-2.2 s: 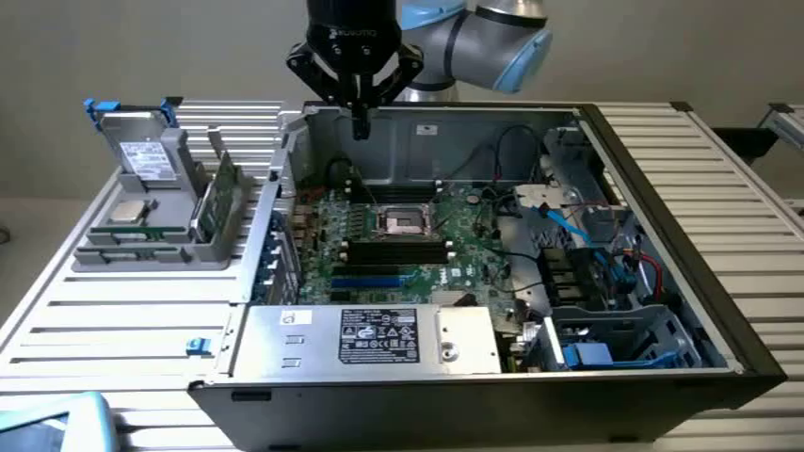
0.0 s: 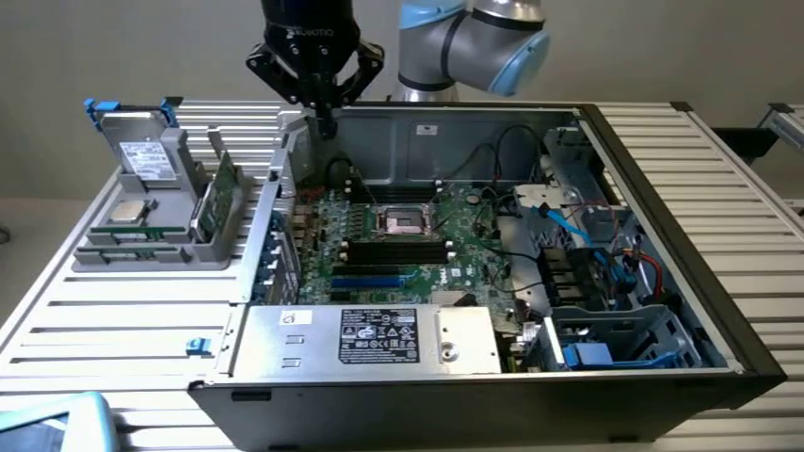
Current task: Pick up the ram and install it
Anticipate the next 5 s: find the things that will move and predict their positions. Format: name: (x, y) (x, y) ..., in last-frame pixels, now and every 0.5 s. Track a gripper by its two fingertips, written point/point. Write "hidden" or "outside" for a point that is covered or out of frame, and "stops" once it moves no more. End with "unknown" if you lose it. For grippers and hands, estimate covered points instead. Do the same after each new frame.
gripper: (330, 133)/(330, 133) (310, 133)/(309, 133) (292, 133)/(291, 133) (271, 133)/(271, 133) (250, 133)/(249, 133) (229, 134)/(228, 134) (208, 133)/(207, 133) (188, 132)/(187, 132) (167, 132)/(166, 132) (146, 132)/(145, 132) (125, 131)/(124, 131)

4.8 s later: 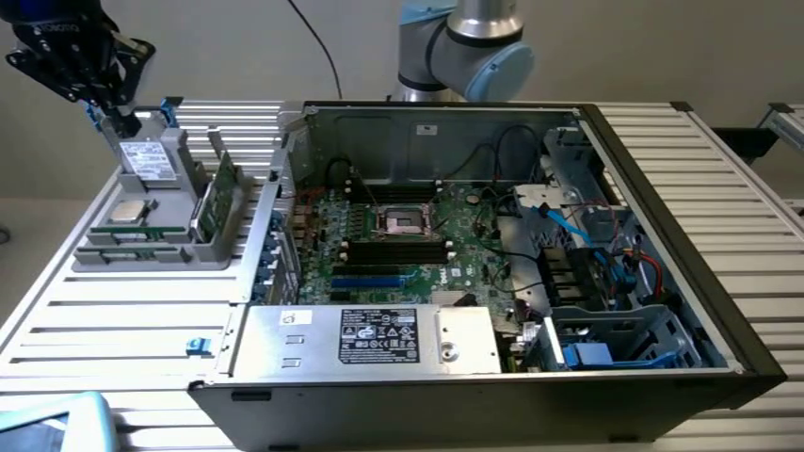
gripper: (134, 132)/(133, 132) (113, 131)/(113, 131) (95, 128)/(94, 128) (79, 126)/(78, 126) (71, 122)/(71, 122) stops

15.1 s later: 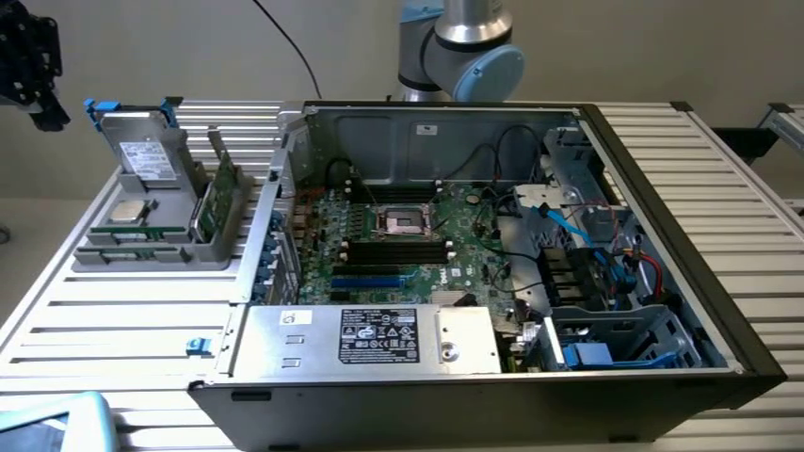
gripper: (58, 125)/(56, 127) (63, 121)/(51, 131) (68, 122)/(51, 138) (74, 128)/(57, 145) (79, 135)/(63, 152) (84, 141)/(68, 158) (88, 148)/(73, 164) (92, 154)/(77, 171) (96, 159)/(82, 176) (101, 165)/(87, 182) (106, 172)/(92, 189)

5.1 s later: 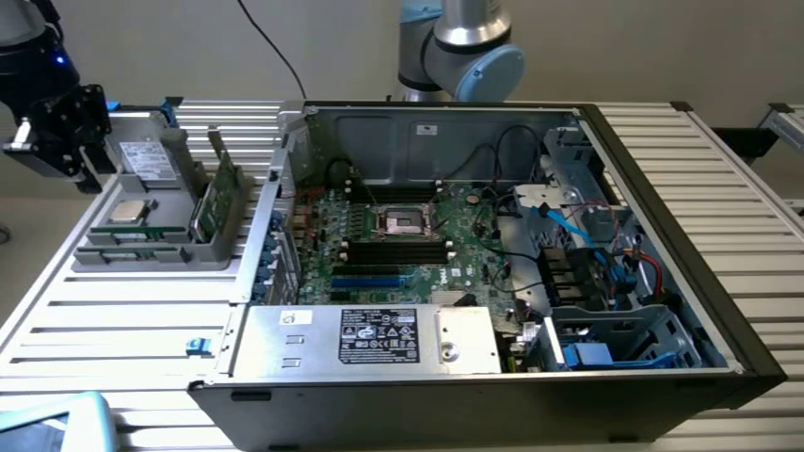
gripper: (107, 173)/(93, 191) (109, 180)/(96, 197) (113, 187)/(99, 204) (116, 192)/(103, 210) (120, 197)/(107, 215) (121, 204)/(109, 222) (123, 213)/(111, 231) (130, 218)/(118, 236) (133, 223)/(121, 241) (136, 228)/(123, 246) (139, 234)/(127, 252)

